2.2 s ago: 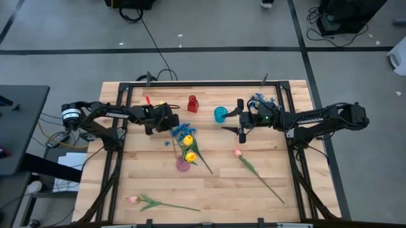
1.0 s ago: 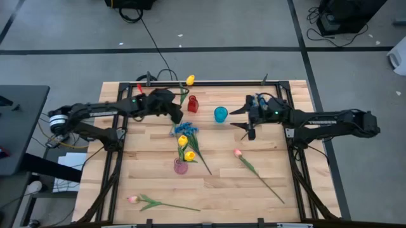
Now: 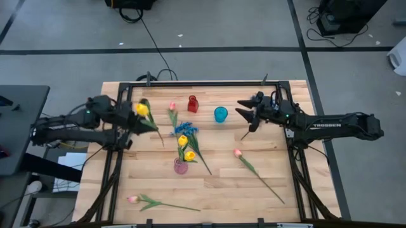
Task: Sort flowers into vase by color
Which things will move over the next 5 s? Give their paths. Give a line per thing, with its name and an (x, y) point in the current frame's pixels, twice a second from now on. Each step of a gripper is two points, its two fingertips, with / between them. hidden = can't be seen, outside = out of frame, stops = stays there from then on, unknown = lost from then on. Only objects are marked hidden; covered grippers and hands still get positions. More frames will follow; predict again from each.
yellow tulip: (150, 123) (153, 131) (158, 139) (171, 146) (180, 152) (181, 154) (175, 156) stops
yellow tulip: (187, 159) (187, 159) (187, 159) (187, 159) (186, 156) (182, 149) (177, 151) stops
yellow tulip: (182, 149) (182, 149) (182, 149) (182, 149) (184, 146) (185, 141) (180, 132) (178, 136) stops
pink glass vase: (181, 166) (181, 166) (181, 166) (181, 165) (182, 162) (181, 157) stops
robot's left gripper: (157, 129)/(157, 129) (161, 139)/(160, 140) (168, 146)/(168, 146) (176, 151)/(176, 151) (182, 152)/(182, 152) (183, 149)/(182, 151) (178, 143)/(176, 149) (174, 144)/(172, 150) (166, 146)/(164, 151) (150, 172)/(147, 176) (155, 185)/(153, 190)

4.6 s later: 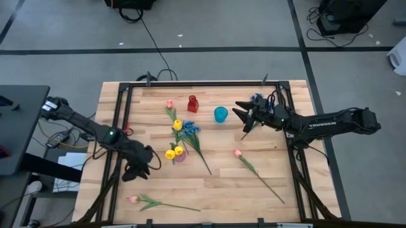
pink tulip: (159, 203) (159, 203) (159, 202) (159, 202) (158, 201) (159, 192) (167, 176) (175, 170) stops
robot's left gripper: (150, 175)/(147, 179) (157, 187)/(155, 191) (163, 195)/(161, 201) (164, 201)/(163, 206) (161, 202)/(161, 203) (160, 190)/(160, 190) (170, 175)/(170, 175) (175, 167)/(175, 167) (181, 167)/(181, 167) (172, 179)/(172, 179) (168, 176)/(168, 176)
robot's right gripper: (232, 108)/(235, 102) (226, 113)/(229, 108) (224, 125)/(228, 120) (225, 132)/(229, 126) (225, 133)/(229, 127) (223, 137)/(226, 130) (208, 163)/(211, 153) (202, 171)/(204, 162) (193, 175)/(194, 166) (188, 179)/(190, 171) (180, 180)/(182, 171)

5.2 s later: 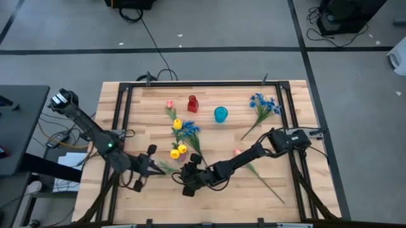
pink tulip: (175, 170) (174, 170) (191, 169) (206, 152) (207, 122) (194, 96) (187, 87) (182, 82) (183, 84) (180, 86) (176, 88)
robot's left gripper: (165, 173)/(165, 174) (161, 168)/(160, 169) (160, 166)/(160, 167) (157, 149)/(157, 149) (159, 133)/(159, 133) (164, 124)/(164, 125) (164, 117)/(164, 117) (168, 107)/(168, 107) (177, 107)/(177, 108) (188, 102)/(188, 107) (190, 98)/(190, 103)
robot's right gripper: (179, 178)/(181, 170) (179, 173)/(180, 169) (194, 174)/(194, 174) (221, 158)/(221, 158) (208, 126)/(208, 126) (201, 97)/(201, 97) (190, 92)/(190, 92) (188, 87)/(188, 87) (188, 87)/(188, 87) (179, 90)/(179, 89) (180, 90)/(180, 89)

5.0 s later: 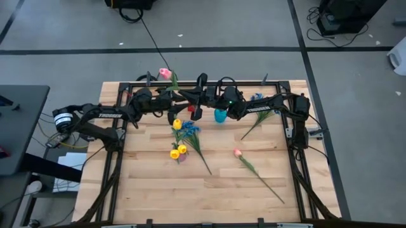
pink tulip: (176, 88) (178, 88) (180, 87) (182, 87) (181, 91) (187, 83) (190, 80) (192, 84) (192, 88) (192, 91) (194, 92)
red glass vase: (193, 104) (193, 104) (193, 104) (193, 104) (193, 104) (193, 104) (193, 104) (195, 106) (200, 109) (202, 110) (203, 110)
robot's left gripper: (190, 98)/(190, 103) (190, 101)/(190, 102) (188, 102)/(188, 102) (187, 105)/(187, 105) (185, 98)/(186, 102) (173, 97)/(174, 102) stops
robot's right gripper: (180, 90)/(180, 89) (178, 94)/(178, 92) (177, 95)/(179, 89) (179, 92)/(181, 89) (180, 91)/(181, 91) (184, 81)/(184, 81) (188, 80)/(188, 80) (190, 86)/(190, 86) (191, 92)/(192, 91) (193, 96)/(193, 95) (192, 100)/(193, 98)

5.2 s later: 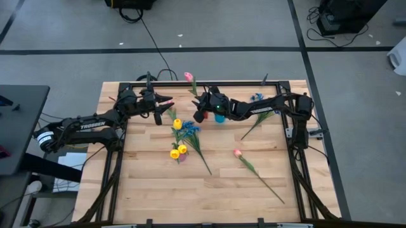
robot's left gripper: (172, 98)/(174, 103) (172, 99)/(173, 104) (158, 100)/(159, 105) (150, 101)/(151, 105) (143, 103)/(143, 105) (146, 104)/(146, 106) stops
robot's right gripper: (192, 101)/(195, 97) (201, 107)/(205, 101) (208, 124)/(212, 118) (221, 127)/(226, 121) (231, 139)/(235, 135) (234, 142)/(239, 139) (211, 139)/(215, 135) (226, 143)/(230, 139) (250, 172)/(254, 169) (254, 178)/(261, 172) (257, 182)/(262, 176)

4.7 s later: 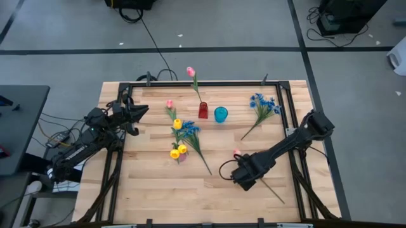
pink tulip: (255, 172) (255, 173) (252, 175) (232, 143) (214, 105) (205, 85) (202, 87) (198, 90) stops
robot's right gripper: (254, 181)/(261, 175) (256, 179)/(260, 175) (254, 179)/(254, 179) (234, 153)/(234, 153) (207, 104)/(207, 104) (206, 86)/(206, 86) (202, 92)/(202, 92) (203, 101)/(206, 97) (200, 131)/(203, 128) (197, 153)/(199, 149) (201, 157)/(204, 152)

